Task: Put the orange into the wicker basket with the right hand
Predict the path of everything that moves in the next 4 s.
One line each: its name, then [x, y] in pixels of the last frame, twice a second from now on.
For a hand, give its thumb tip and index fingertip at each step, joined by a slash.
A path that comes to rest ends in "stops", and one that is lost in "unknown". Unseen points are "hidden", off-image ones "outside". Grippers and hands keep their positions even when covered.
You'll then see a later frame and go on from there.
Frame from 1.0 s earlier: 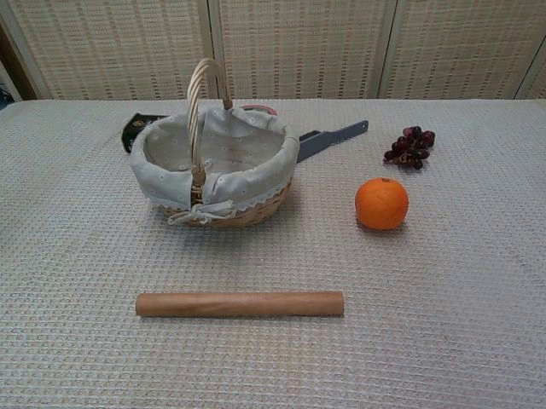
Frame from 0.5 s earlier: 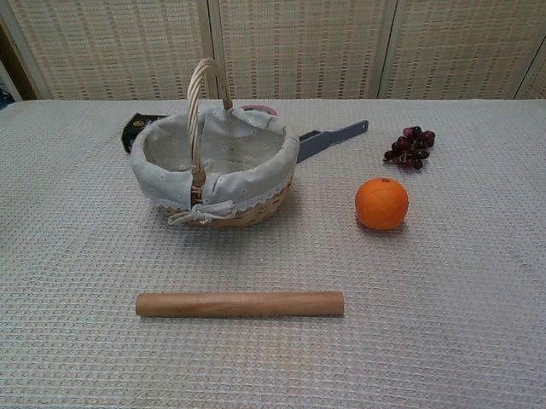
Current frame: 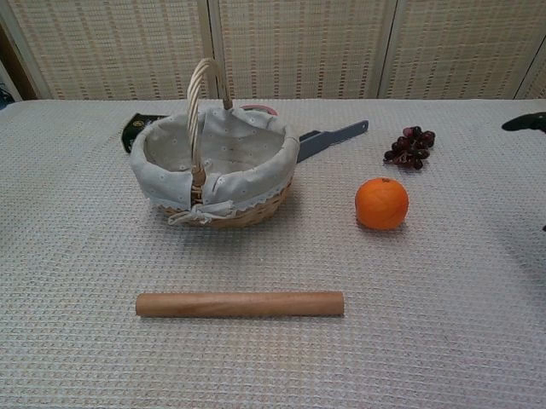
orange: [381, 204] [381, 204] [381, 204] [374, 208] [344, 112] [296, 107] [250, 126] [246, 159] [243, 165]
right robot hand: [543, 228]/[503, 127] [408, 234]/[386, 150] [369, 236]/[356, 162] [357, 233]/[348, 171] [320, 139]/[317, 84] [272, 132]/[273, 83] [228, 151]/[232, 100] [224, 139]/[229, 60] [311, 127]/[303, 27]

